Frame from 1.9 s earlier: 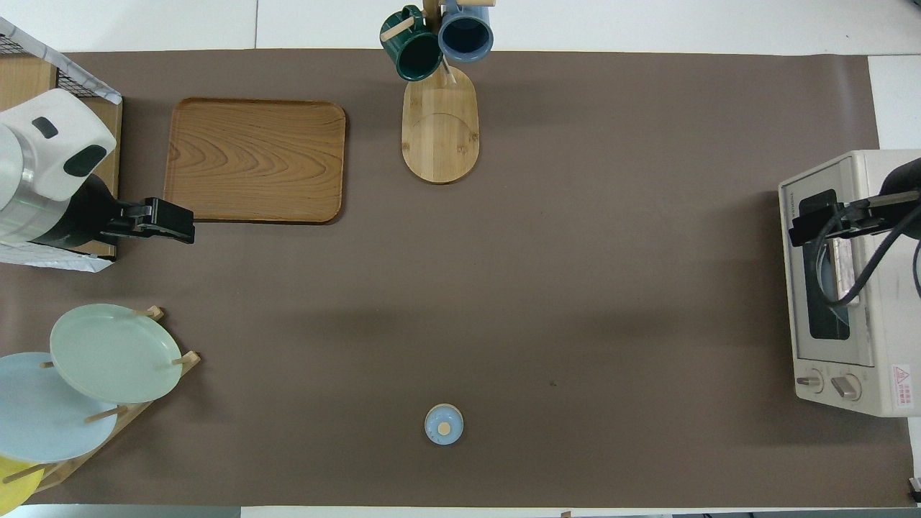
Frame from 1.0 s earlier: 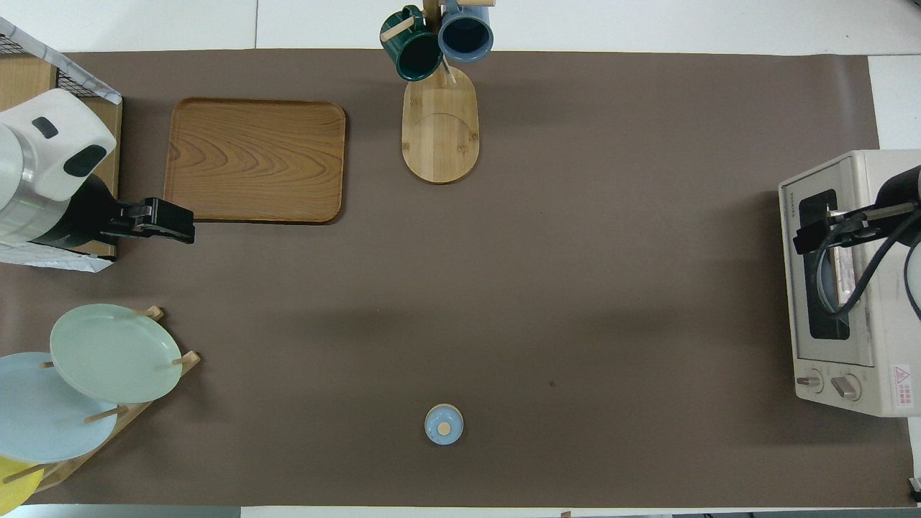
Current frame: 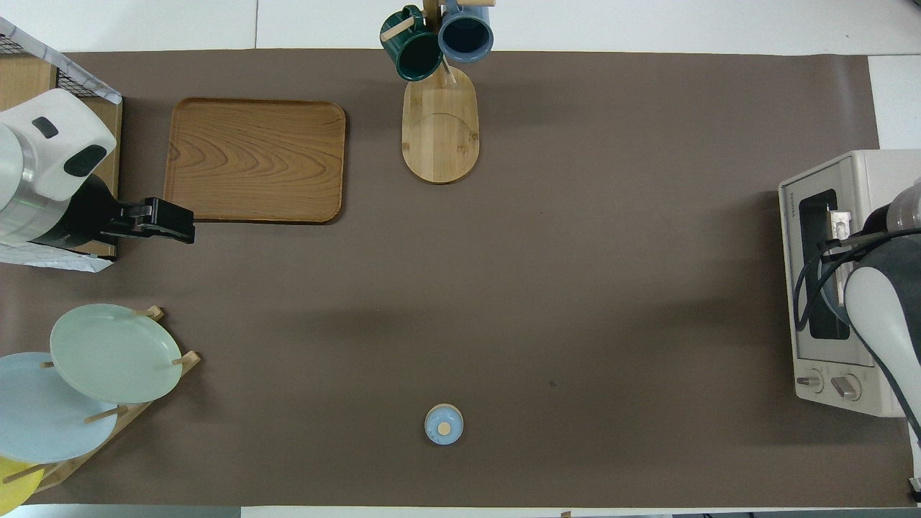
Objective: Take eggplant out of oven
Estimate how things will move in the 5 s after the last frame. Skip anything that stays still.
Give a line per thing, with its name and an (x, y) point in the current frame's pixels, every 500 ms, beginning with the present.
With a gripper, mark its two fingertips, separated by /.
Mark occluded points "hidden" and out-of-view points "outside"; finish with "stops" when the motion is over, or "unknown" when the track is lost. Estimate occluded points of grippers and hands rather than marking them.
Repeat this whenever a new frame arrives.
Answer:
toaster oven door: (826, 265) (825, 265) (818, 265) (790, 266) (759, 269) (748, 270) stops
robot's right gripper: (838, 257)/(838, 257) (837, 260)/(837, 260) (823, 259)/(823, 260) (765, 259)/(764, 259) (706, 261)/(706, 262) (687, 265)/(687, 265) (685, 265)/(685, 265) (666, 261)/(665, 261) (717, 258)/(686, 263) (765, 275)/(737, 279) (770, 289)/(744, 293)

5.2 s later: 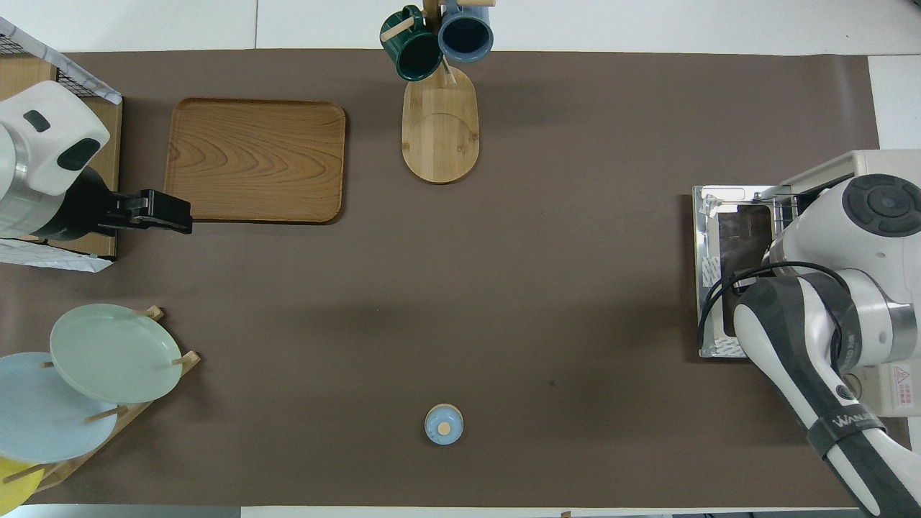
light blue plate: hidden hidden (728, 242) (613, 249) (487, 279) (466, 295) hidden (466, 298) stops
dark purple eggplant: hidden hidden hidden (587, 245) (498, 277) (468, 294) hidden (450, 304) stops
robot's left gripper: (182, 222)/(109, 225) (182, 221)/(109, 224) (182, 219)/(109, 222) (183, 217)/(110, 219) (181, 213)/(109, 217) (175, 211)/(103, 215) (178, 211)/(106, 214) (244, 208)/(175, 217) (396, 243)/(340, 256) (471, 295)/(423, 313) (475, 294)/(432, 312)
robot's right gripper: (765, 290)/(748, 293) (766, 290)/(764, 290) (683, 258)/(681, 258) (522, 267)/(521, 268) (418, 289)/(416, 289) (418, 299)/(407, 298) (457, 282)/(423, 283) (582, 273)/(581, 273) (656, 279)/(655, 279) (683, 282)/(682, 282) (689, 281)/(688, 281)

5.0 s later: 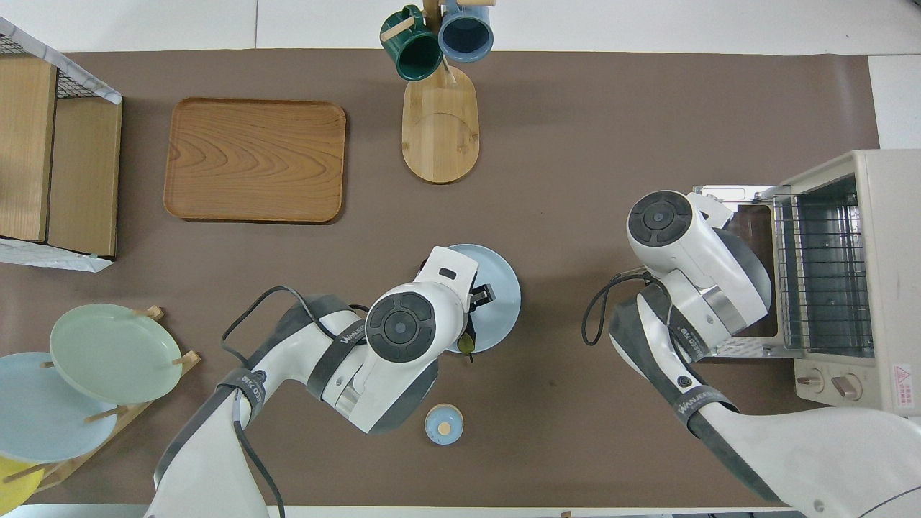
toaster oven door: (745, 270) (749, 269) (808, 265) (825, 265) stops
dark purple eggplant: (450, 304) (450, 304) (450, 304) (415, 259) (335, 205) (287, 172) (270, 160) (261, 154) stops
robot's left gripper: (474, 294)/(432, 312) (471, 296)/(434, 312) (464, 299)/(446, 307) (417, 244)/(397, 251) (276, 156)/(255, 160) (269, 142)/(250, 144) (274, 150)/(255, 151) (280, 148)/(238, 151) (208, 137)/(146, 143) (146, 201)/(69, 206) (160, 239)/(86, 245)
robot's right gripper: (689, 281)/(688, 281) (715, 270)/(715, 270) (807, 264)/(807, 264) (843, 269)/(842, 269) (841, 243)/(821, 247) (867, 230)/(795, 241) (853, 241)/(780, 254) (864, 248)/(788, 257) (881, 248)/(803, 255) stops

